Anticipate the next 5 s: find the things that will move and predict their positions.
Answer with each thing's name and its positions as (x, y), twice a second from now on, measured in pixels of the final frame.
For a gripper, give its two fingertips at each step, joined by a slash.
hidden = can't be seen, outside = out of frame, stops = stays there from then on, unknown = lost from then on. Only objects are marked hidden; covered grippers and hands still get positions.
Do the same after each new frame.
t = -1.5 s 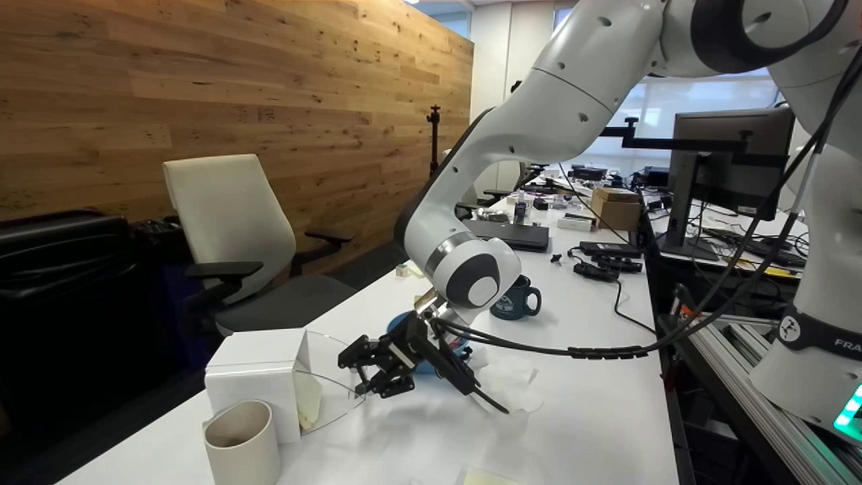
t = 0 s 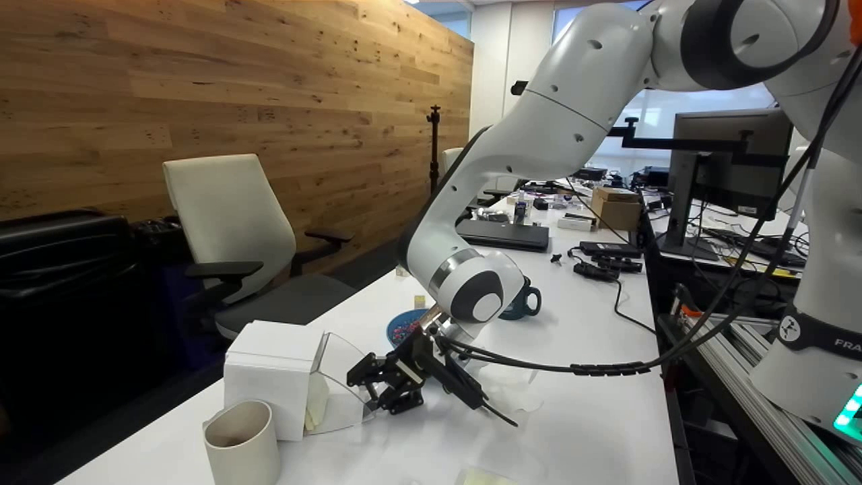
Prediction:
gripper: (362, 415)/(362, 415) (356, 411)/(356, 411) (351, 405)/(351, 405) (351, 405)/(351, 405) (352, 406)/(350, 404) (364, 411)/(341, 394) (389, 406)/(353, 379) (401, 368)/(368, 340) (418, 285)/(390, 258) (426, 252)/(399, 225) (428, 253)/(400, 227)

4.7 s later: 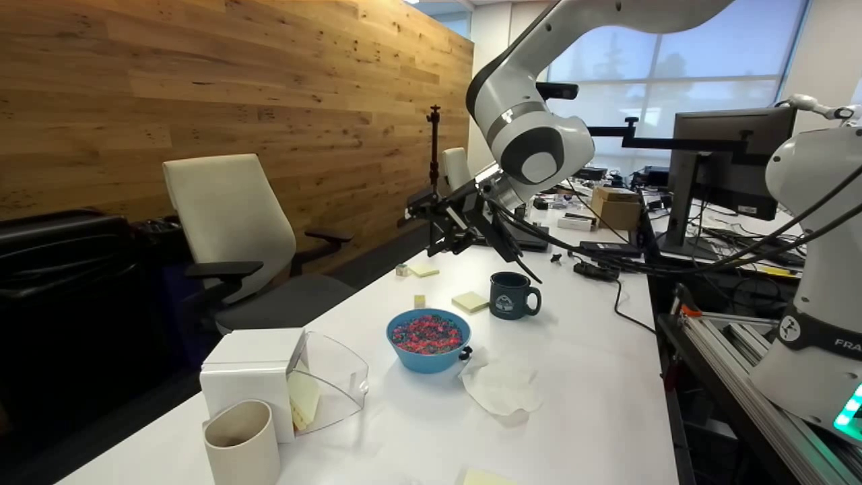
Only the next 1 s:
gripper: (428, 253)/(400, 227) (428, 253)/(400, 227) (410, 248)/(386, 215)

